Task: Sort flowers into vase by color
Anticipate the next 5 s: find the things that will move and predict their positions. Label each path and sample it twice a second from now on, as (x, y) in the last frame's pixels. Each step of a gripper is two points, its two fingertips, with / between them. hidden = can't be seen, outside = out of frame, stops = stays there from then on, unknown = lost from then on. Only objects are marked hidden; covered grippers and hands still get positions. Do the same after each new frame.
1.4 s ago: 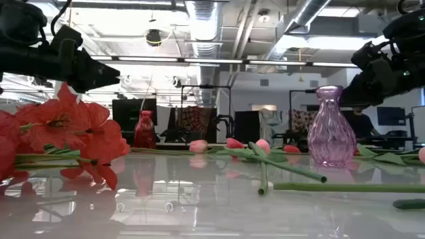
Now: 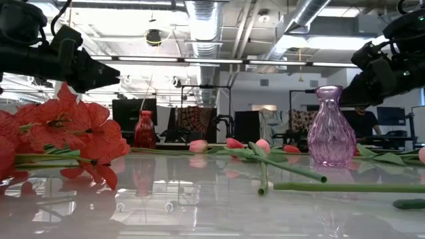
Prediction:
robot's left gripper: (119, 83)/(120, 77) (119, 83)/(120, 77) (119, 83)/(120, 77) (119, 89)/(121, 68) (119, 85)/(120, 66) (114, 53)/(103, 29) (134, 30)/(119, 3) (156, 31)/(145, 3) (98, 84)/(108, 71) (45, 119)/(66, 115) (37, 155)/(63, 150)
robot's right gripper: (325, 107)/(325, 108) (325, 107)/(325, 108) (325, 107)/(325, 108) (323, 104)/(323, 105) (322, 101)/(322, 102) (315, 64)/(315, 66) (308, 57)/(307, 59) (305, 46)/(302, 48) (302, 55)/(300, 56) (298, 60)/(296, 62) (296, 63)/(295, 64)

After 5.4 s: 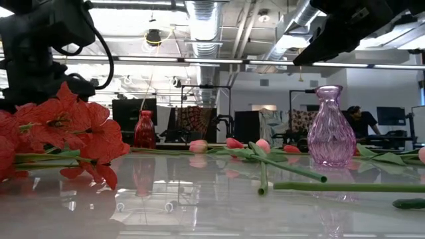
red flower bunch: (81, 142) (98, 115) (119, 83) (150, 39) (157, 27) (150, 37) (149, 45) (153, 52) (156, 59) (160, 69) (162, 74)
robot's left gripper: (34, 161)/(53, 159) (68, 136)/(68, 136) (98, 98)/(99, 96) (160, 35)/(160, 34) (158, 37)/(158, 37) (151, 54)/(151, 54) (150, 53)/(151, 52) (149, 59)/(150, 59) (156, 74)/(157, 74) (159, 85)/(160, 85) (155, 94)/(159, 93)
robot's right gripper: (295, 63)/(294, 64) (295, 62)/(293, 63) (294, 60)/(292, 62) (291, 55)/(290, 57) (285, 61)/(285, 63) (283, 66)/(282, 67) (284, 65)/(283, 66) (284, 65)/(283, 66) (284, 66)/(284, 67) stops

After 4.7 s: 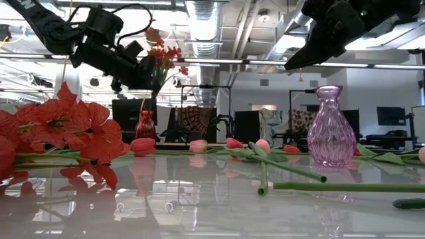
red flower bunch: (58, 137) (58, 137) (58, 137) (58, 137) (58, 137) (58, 137) (58, 137) (60, 136) (72, 127) (96, 79) (81, 22)
tulip with long green stem: (6, 155) (6, 155) (6, 155) (6, 155) (6, 155) (6, 155) (6, 155) (7, 155) (19, 149) (53, 137) (105, 155)
robot's left gripper: (158, 89)/(160, 88) (154, 91)/(160, 89) (140, 82)/(144, 72) (127, 56)/(123, 37) (39, 61)/(9, 22) outside outside outside outside (61, 71)/(61, 71) outside
robot's right gripper: (286, 68)/(285, 69) (286, 68)/(285, 69) (286, 68)/(285, 69) (285, 65)/(284, 67) (287, 60)/(286, 62) (288, 59)/(287, 61) (288, 59)/(287, 61) (292, 58)/(291, 60) (295, 62)/(295, 64) stops

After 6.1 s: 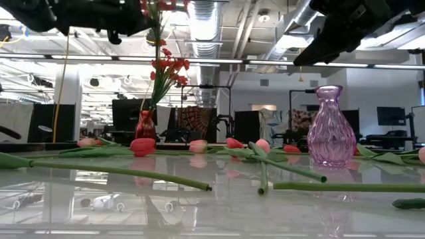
red flower bunch: (159, 21) (142, 23) (139, 31) (142, 43) (144, 47) (145, 48) (151, 53) (147, 60) (140, 67) (139, 68) (143, 73)
robot's left gripper: (156, 24)/(156, 24) (137, 11)/(137, 11) (137, 33)/(137, 33) (140, 47)/(140, 47) (141, 49)/(141, 49) (142, 50)/(142, 50) (148, 55)/(148, 55) (148, 63)/(148, 63) (138, 71)/(138, 71) (139, 72)/(139, 72) (140, 81)/(142, 81)

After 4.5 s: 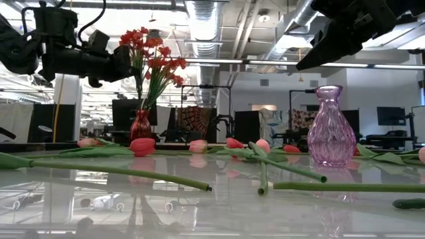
red flower bunch: (139, 68) (143, 73) (138, 78) stops
robot's left gripper: (139, 72)/(139, 72) (140, 81)/(142, 81) (140, 94)/(147, 90) (134, 107)/(141, 104) (133, 106)/(137, 100) (133, 87)/(131, 78) (145, 62)/(141, 52) (172, 24)/(167, 16) (176, 37)/(169, 29) (175, 42)/(168, 35) (175, 43)/(168, 36)
robot's right gripper: (299, 68)/(297, 69) (299, 68)/(298, 70) (299, 68)/(298, 70) (299, 68)/(298, 70) (299, 67)/(297, 69) (288, 49)/(286, 51) (297, 16)/(294, 21) outside outside outside outside

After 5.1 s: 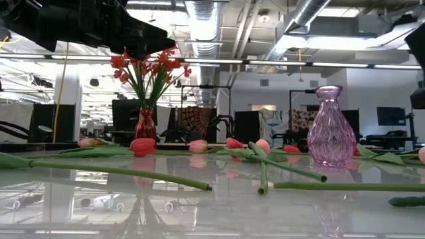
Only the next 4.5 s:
red flower bunch: (408, 202) (385, 150) (384, 100) (350, 64) (291, 31) (263, 20) (250, 22) (243, 24) (240, 22) (230, 17)
tulip with long green stem: (351, 187) (360, 172) (368, 172) stops
robot's left gripper: (175, 44)/(168, 36) (175, 44)/(168, 36) (175, 45)/(168, 38) (174, 24)/(163, 2) (192, 28)/outside (229, 33)/(230, 0) (229, 25)/outside (227, 19)/(226, 4) (226, 13)/(225, 7) (226, 14)/(226, 13)
robot's right gripper: outside outside (398, 93)/(395, 91) (335, 68)/(333, 66) (270, 22)/(269, 20) (239, 11)/(238, 9) (234, 20)/(232, 17) (228, 23)/(226, 20) (227, 21)/(225, 18) (227, 24)/(217, 12)

